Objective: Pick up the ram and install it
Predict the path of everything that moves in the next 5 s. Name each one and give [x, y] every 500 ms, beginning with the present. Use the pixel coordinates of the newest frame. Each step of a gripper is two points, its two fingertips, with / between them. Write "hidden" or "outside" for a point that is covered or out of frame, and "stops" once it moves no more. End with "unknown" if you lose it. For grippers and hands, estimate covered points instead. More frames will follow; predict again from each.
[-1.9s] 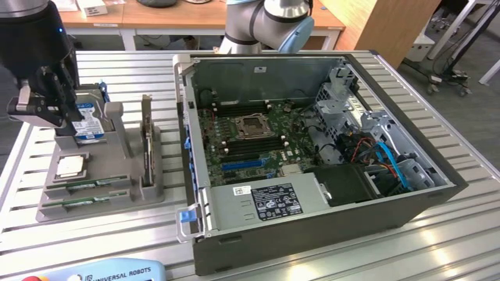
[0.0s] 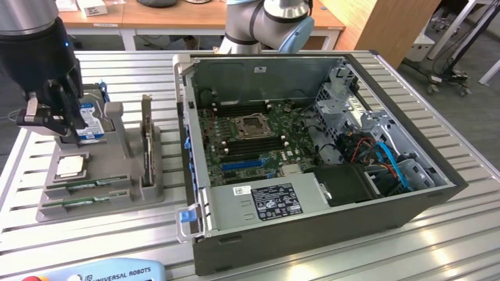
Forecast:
gripper: [77, 127]/[72, 140] [78, 129]/[73, 142] [79, 132]/[74, 144] [81, 134]/[75, 146] [81, 136]/[76, 148] [82, 138]/[77, 150] [83, 140]/[78, 152] [84, 142]/[79, 154] [85, 143]/[80, 156] stops

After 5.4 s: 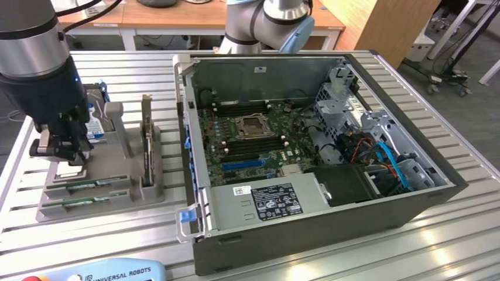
gripper: [84, 149]/[79, 161] [84, 154]/[79, 166] [86, 156]/[81, 169] [86, 157]/[81, 170] [86, 157]/[82, 170] [85, 158]/[82, 170] [85, 158]/[82, 171] [84, 160]/[82, 173] [84, 162]/[81, 175] stops

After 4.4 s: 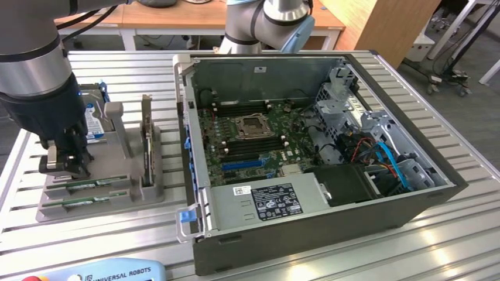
gripper: [84, 162]/[81, 175] [85, 164]/[82, 177] [87, 168]/[85, 181] [89, 172]/[87, 185] [90, 174]/[88, 187] [91, 175]/[89, 188] [91, 177]/[88, 190] [90, 178]/[88, 191] [91, 178]/[89, 191] stops

